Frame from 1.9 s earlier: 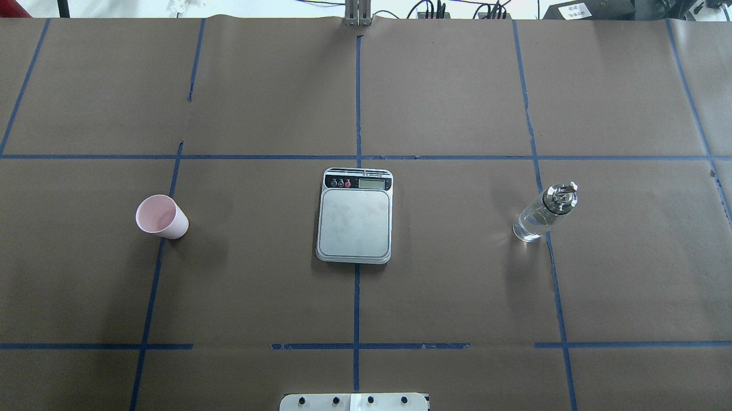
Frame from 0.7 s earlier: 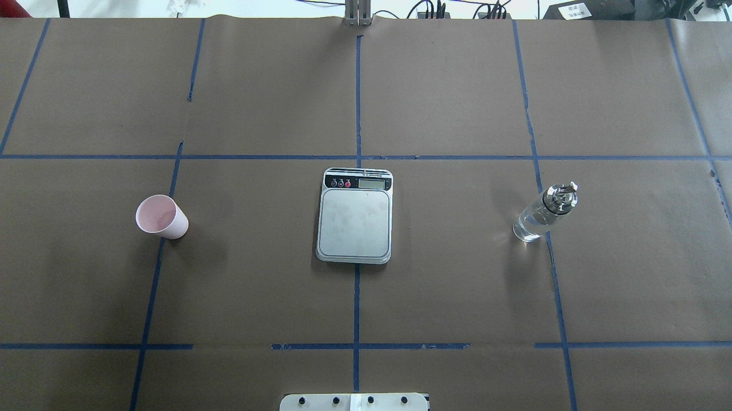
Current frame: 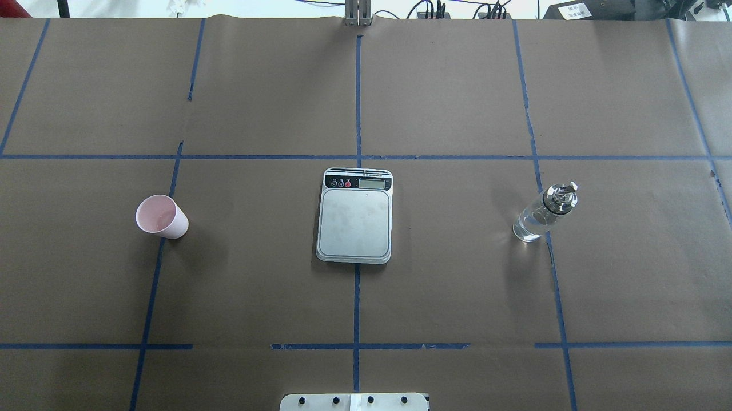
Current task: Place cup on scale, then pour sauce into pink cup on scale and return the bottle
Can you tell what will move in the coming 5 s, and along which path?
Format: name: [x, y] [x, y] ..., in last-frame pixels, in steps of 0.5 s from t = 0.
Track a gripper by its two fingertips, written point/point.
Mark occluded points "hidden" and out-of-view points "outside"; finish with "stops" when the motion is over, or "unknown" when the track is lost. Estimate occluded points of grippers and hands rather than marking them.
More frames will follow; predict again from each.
pink cup: [162, 217] [162, 217] [162, 217] [162, 217] [162, 217] [162, 218] [177, 218] [243, 207] [309, 196] [346, 206] [355, 216]
robot's left gripper: outside outside [36, 120]/[71, 139] [86, 172]/[120, 176] [112, 205]/[138, 207] [123, 212]/[139, 214] [135, 212]/[136, 213] [186, 193]/[188, 194] [287, 187]/[288, 187] [324, 205]/[325, 205] [329, 212]/[332, 212]

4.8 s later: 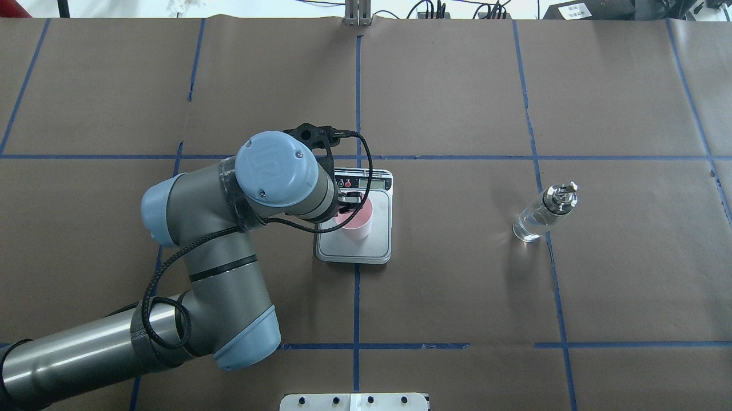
robot's left gripper: [329, 212]/[330, 211] [322, 212]/[343, 211] [274, 197]/[322, 203] [122, 123]/[168, 148] outside outside outside outside stops
robot's right gripper: outside outside outside outside [706, 163]/outside [624, 191]/[668, 198] [553, 237]/[605, 242] [518, 253]/[565, 256] [505, 245]/[547, 248] [512, 227]/[555, 230] [517, 207]/[561, 211]

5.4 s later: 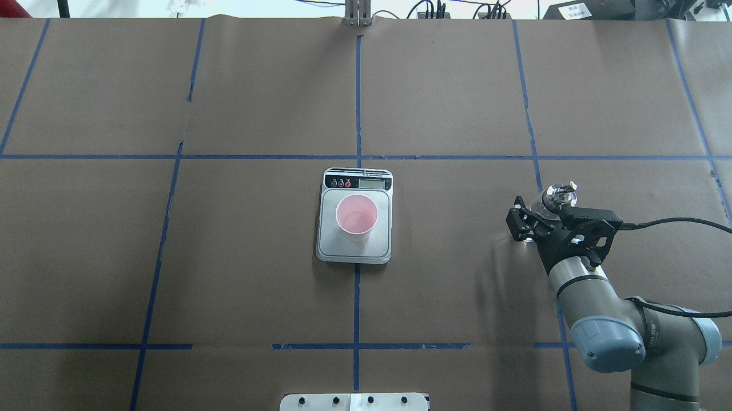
clear glass bottle with metal spout: [543, 213] [543, 208] [526, 198] [500, 187] [490, 185] [487, 180] [479, 166] [463, 157] [449, 155] [439, 157] [435, 161]
robot's right gripper: [518, 198]/[560, 202] [528, 190]/[559, 193] [519, 182]/[554, 178] [479, 173]/[515, 162] [471, 175]/[506, 162] [468, 173]/[500, 155] [457, 161]/[485, 139] [436, 155]/[455, 130] [434, 158]/[445, 133] [421, 159]/[423, 134] [419, 166]/[417, 144]

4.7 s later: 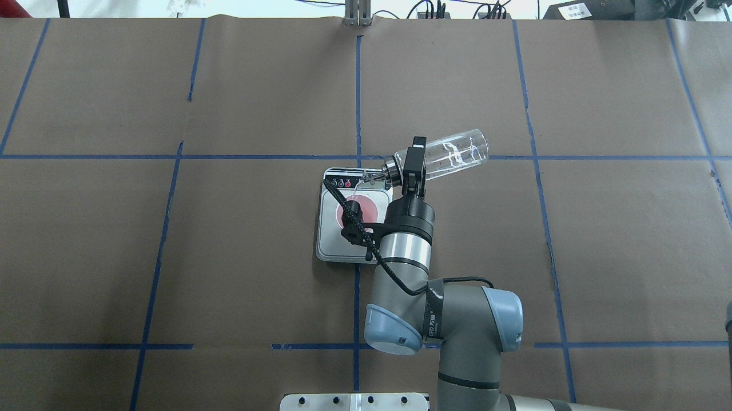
clear glass bottle with metal spout: [435, 159] [436, 163] [437, 163] [439, 162] [439, 162] [439, 162] [439, 161] [438, 167] [435, 176] [430, 186] [440, 194]
robot's right gripper: [419, 161]/[420, 138] [420, 167]/[418, 145] [422, 167]/[420, 146] [423, 167]/[420, 145] [423, 166]/[420, 145] [423, 167]/[420, 145] [423, 165]/[421, 143] [418, 166]/[426, 143] [419, 176]/[440, 155] [409, 177]/[444, 162] [415, 175]/[452, 163]

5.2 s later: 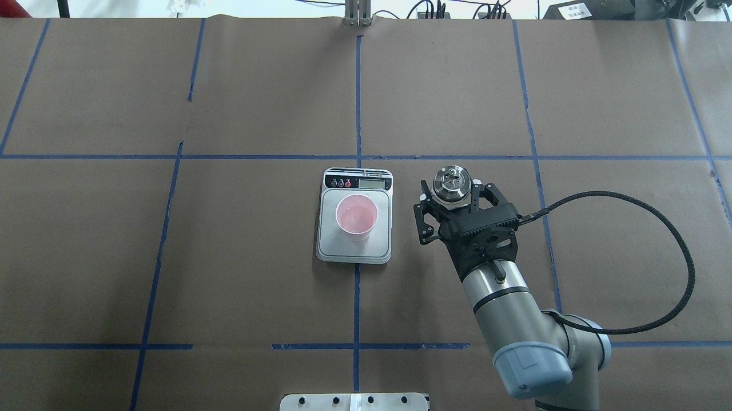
clear glass bottle with metal spout: [448, 198] [493, 202] [533, 207] [551, 210] stops
robot's right gripper: [426, 182]/[462, 172] [495, 187]/[528, 183] [533, 191]/[564, 191] [534, 194]/[565, 194] [535, 195]/[566, 194] [536, 193]/[568, 193] [537, 194]/[568, 192] [536, 195]/[568, 193] [532, 196]/[573, 195] stops

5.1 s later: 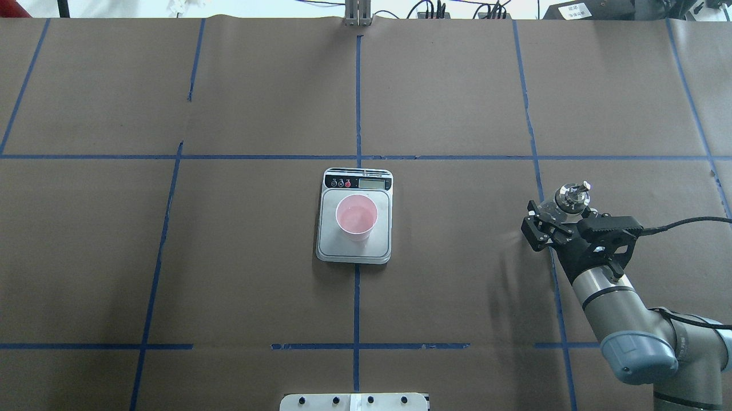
robot's right gripper: [531, 203]/[576, 201] [532, 216]/[578, 214] [543, 235]/[588, 231] [571, 241]/[617, 236] [592, 228]/[640, 221] [619, 204]/[666, 193] [679, 188]/[723, 172] outside outside outside outside

